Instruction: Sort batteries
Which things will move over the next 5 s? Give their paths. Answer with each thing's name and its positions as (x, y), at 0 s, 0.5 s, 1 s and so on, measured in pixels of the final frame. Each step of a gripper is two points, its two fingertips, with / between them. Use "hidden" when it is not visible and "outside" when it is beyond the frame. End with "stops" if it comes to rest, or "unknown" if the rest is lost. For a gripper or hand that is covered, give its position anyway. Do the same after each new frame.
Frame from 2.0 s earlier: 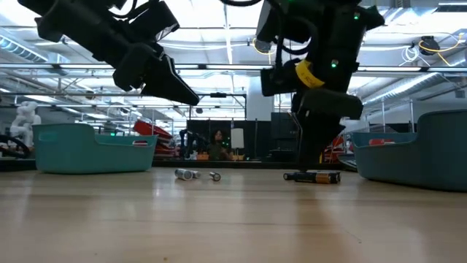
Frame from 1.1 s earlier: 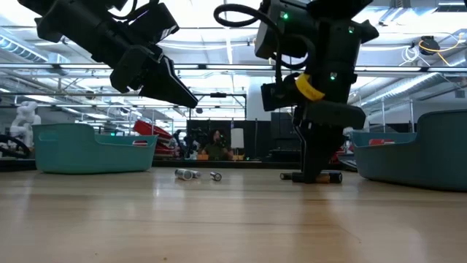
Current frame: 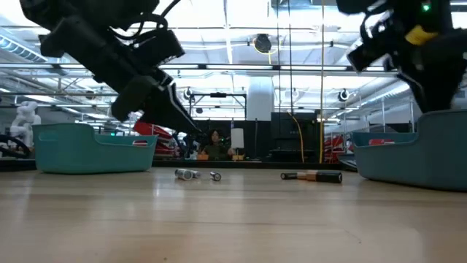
small black and copper battery: (293, 176) (293, 176) (293, 176) (293, 171) (293, 145) (293, 124) hidden hidden hidden hidden hidden
black and copper battery: (324, 177) (324, 177) (324, 177) (324, 177) (322, 178) (321, 179) (320, 180) (319, 181) (318, 181) (312, 173) (303, 160)
robot's left gripper: (197, 128)/(196, 132) (206, 122)/(207, 125) (202, 127)/(203, 131) (193, 140)/(192, 143) (193, 139)/(192, 143) (191, 142)/(189, 146) stops
robot's right gripper: (440, 122)/(434, 120) (370, 92)/(365, 91) (294, 138)/(291, 135) (288, 173)/(284, 169) (286, 183)/(285, 183) (311, 107)/(311, 107) (410, 112)/(407, 111) (315, 122)/(316, 124) (308, 181)/(307, 174) (296, 184)/(296, 184) (300, 101)/(300, 100)

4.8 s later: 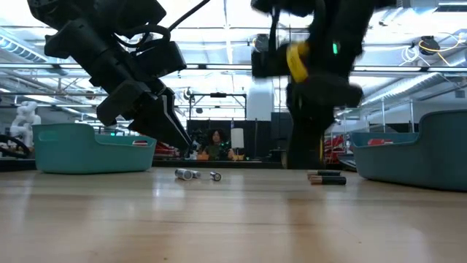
small black and copper battery: (328, 180) (325, 180) (323, 179) (323, 179) (327, 180) (368, 127) hidden hidden hidden hidden hidden
black and copper battery: (324, 175) (324, 175) (324, 175) (324, 175) (324, 175) (324, 175) (324, 175) (324, 175) (326, 175) (323, 150) hidden
robot's right gripper: (290, 161)/(290, 160) (379, 86)/(380, 84) (321, 91)/(324, 94) (306, 155)/(305, 153) (326, 196)/(325, 194) (356, 112)/(356, 112) (390, 119)/(390, 117) (312, 121)/(313, 121) (324, 183)/(323, 180) (313, 169)/(313, 169) (395, 109)/(394, 108)

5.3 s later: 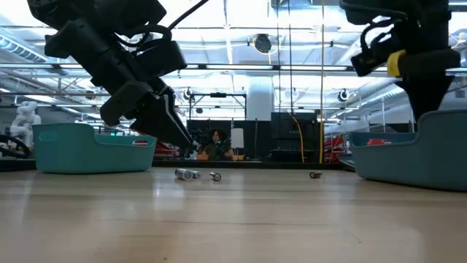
small black and copper battery: (315, 175) (315, 175) (315, 175) (314, 175) (310, 175) (306, 175) (305, 175) (306, 175) (310, 153) (362, 113) hidden
robot's right gripper: (423, 129)/(422, 126) (330, 77)/(331, 79) (318, 132)/(311, 127) (324, 173)/(314, 167) (309, 177)/(304, 174) (300, 173)/(300, 173) (302, 152)/(301, 152) (302, 175)/(299, 172) (304, 173)/(304, 173) (349, 93)/(349, 93) (415, 128)/(412, 128)

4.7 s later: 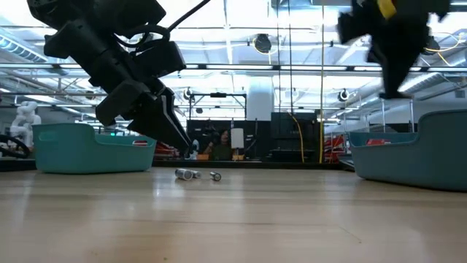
large silver battery: (183, 175) (183, 175) (183, 175) (183, 175) (176, 174) (171, 174) (172, 174) (175, 174) stops
robot's left gripper: (189, 144)/(187, 148) (182, 148)/(180, 153) (179, 143)/(170, 147) (191, 162)/(182, 168) (187, 185)/(175, 192) (187, 153)/(181, 157) (173, 164)/(176, 164) (161, 167)/(165, 168) (174, 165)/(180, 165) (170, 160)/(157, 163) (183, 158)/(167, 163)
robot's right gripper: (388, 99)/(388, 99) (396, 123)/(395, 123) (340, 92)/(340, 93) (333, 84)/(334, 84) (334, 84)/(334, 84) (337, 88)/(337, 88) (331, 84)/(332, 83) (331, 83)/(331, 83) stops

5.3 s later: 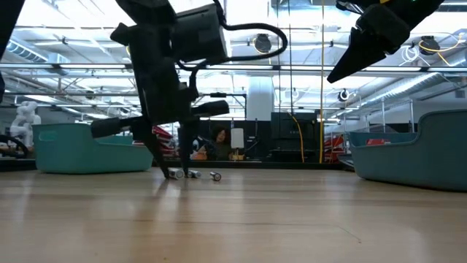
large silver battery: (175, 174) (152, 148) (128, 121) (105, 112) hidden hidden hidden hidden hidden hidden hidden
silver and black battery: (186, 174) (186, 174) (186, 174) (186, 174) (186, 174) (186, 174) (185, 174) (170, 175) (145, 176) (122, 178) (109, 179)
silver and black battery: (215, 176) (215, 176) (215, 176) (215, 176) (215, 176) (215, 176) (215, 176) (224, 176) (242, 176) (262, 176) (283, 176)
robot's left gripper: (185, 176)/(170, 180) (175, 183)/(170, 184) (134, 125)/(131, 125) (111, 116)/(103, 120) (157, 128)/(148, 135) (191, 153)/(179, 160) (188, 174)/(172, 182) (175, 178)/(175, 178) (139, 142)/(138, 142) (104, 151)/(89, 151) (98, 187)/(84, 190)
robot's right gripper: (328, 81)/(329, 81) (329, 81)/(329, 81) (329, 82)/(330, 81) (330, 83)/(331, 83) (330, 83)/(330, 82) (332, 86)/(332, 86) (334, 91)/(334, 90) (332, 89)/(332, 89) (332, 89)/(332, 89) (331, 88)/(331, 88) (328, 86)/(328, 86)

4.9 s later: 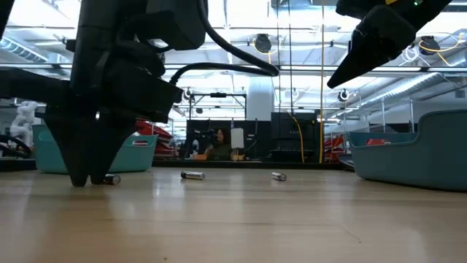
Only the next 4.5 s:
silver and black battery: (107, 179) (116, 178) (129, 177) (130, 163) (128, 142) hidden hidden hidden hidden hidden
silver and black battery: (279, 176) (301, 176) (324, 176) (345, 176) (356, 176) stops
robot's left gripper: (96, 188)/(82, 191) (102, 171)/(88, 174) (125, 171)/(114, 175) (131, 181)/(130, 181) (121, 114)/(120, 114) (102, 95)/(97, 97) (151, 103)/(146, 105) (184, 149)/(176, 152) (205, 156)/(191, 162) (201, 181)/(190, 186)

